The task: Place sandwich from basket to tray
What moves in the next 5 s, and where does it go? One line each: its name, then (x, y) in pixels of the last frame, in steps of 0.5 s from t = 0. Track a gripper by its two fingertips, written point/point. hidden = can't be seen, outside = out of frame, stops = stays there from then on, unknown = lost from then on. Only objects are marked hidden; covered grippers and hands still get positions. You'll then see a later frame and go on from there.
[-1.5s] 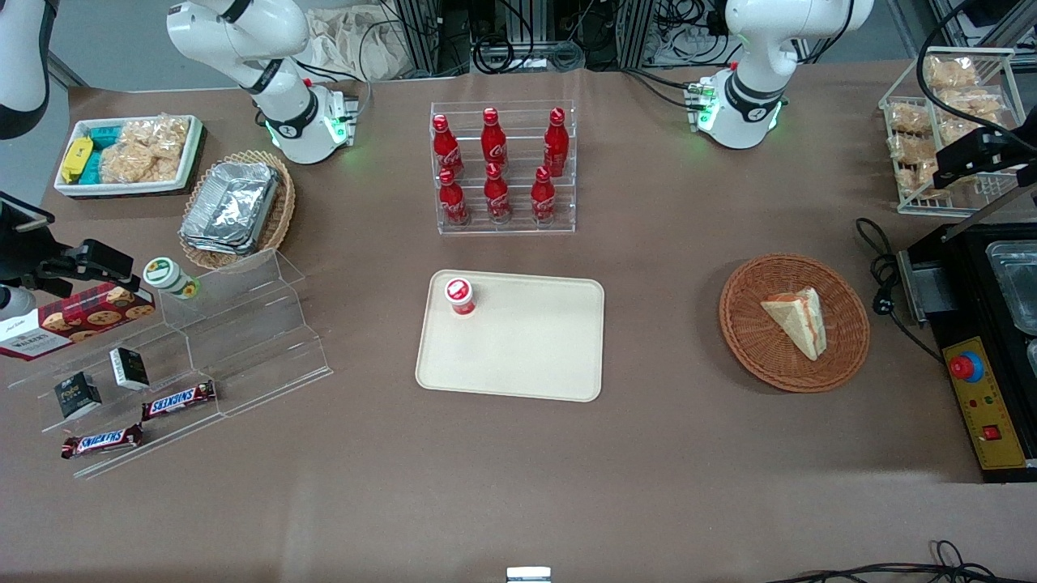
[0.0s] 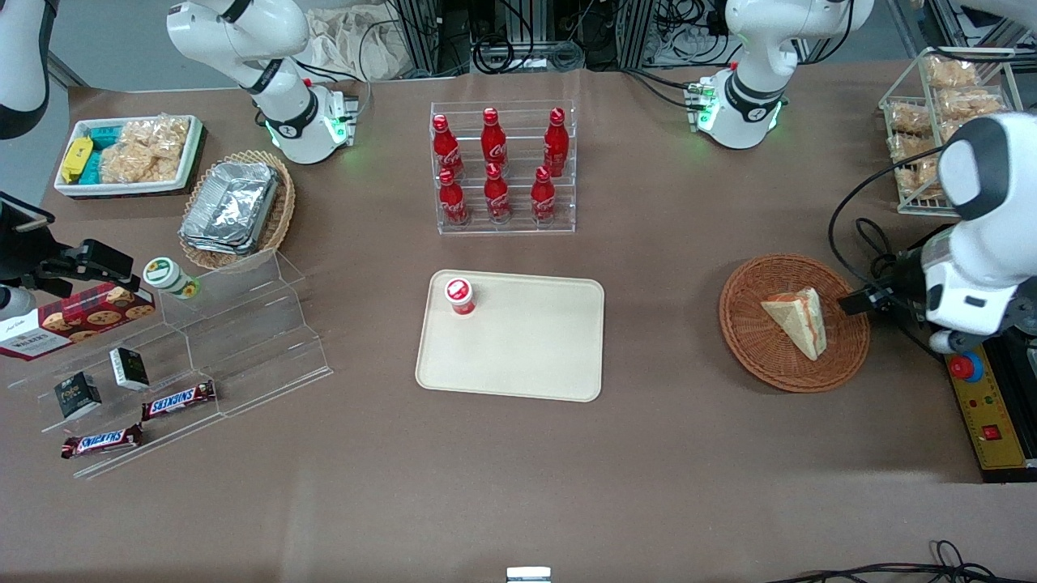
triangular sandwich: (797, 321) (797, 321) (797, 321) (804, 314) (823, 298) (734, 292) (636, 288) hidden hidden hidden (572, 327)
gripper: (847, 314)/(891, 289) (799, 331)/(834, 305) (785, 333)/(816, 310) (796, 332)/(810, 322) (819, 307)/(829, 301) (760, 239)/(774, 235) (620, 245)/(634, 243) (580, 308)/(592, 307) (568, 322)/(580, 322) (554, 330)/(592, 327) (612, 366)/(659, 343)

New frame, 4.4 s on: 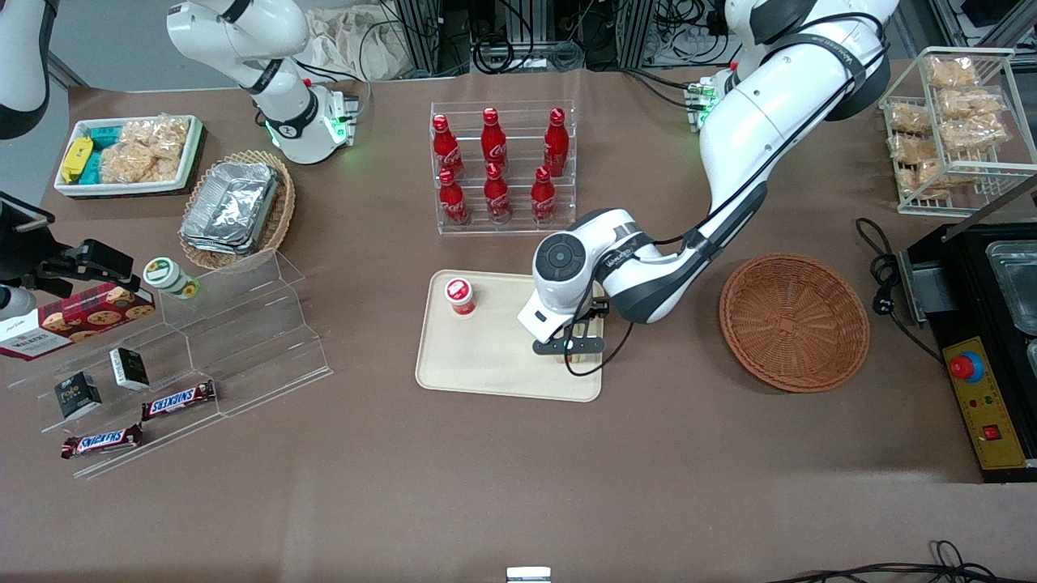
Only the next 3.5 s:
gripper: (558, 326)/(587, 324) (586, 360)/(632, 341) (665, 361)/(712, 333) (749, 332)/(805, 312) (856, 274)/(921, 262) (879, 225)/(944, 214) (889, 212)/(952, 205) (907, 217)/(974, 209)

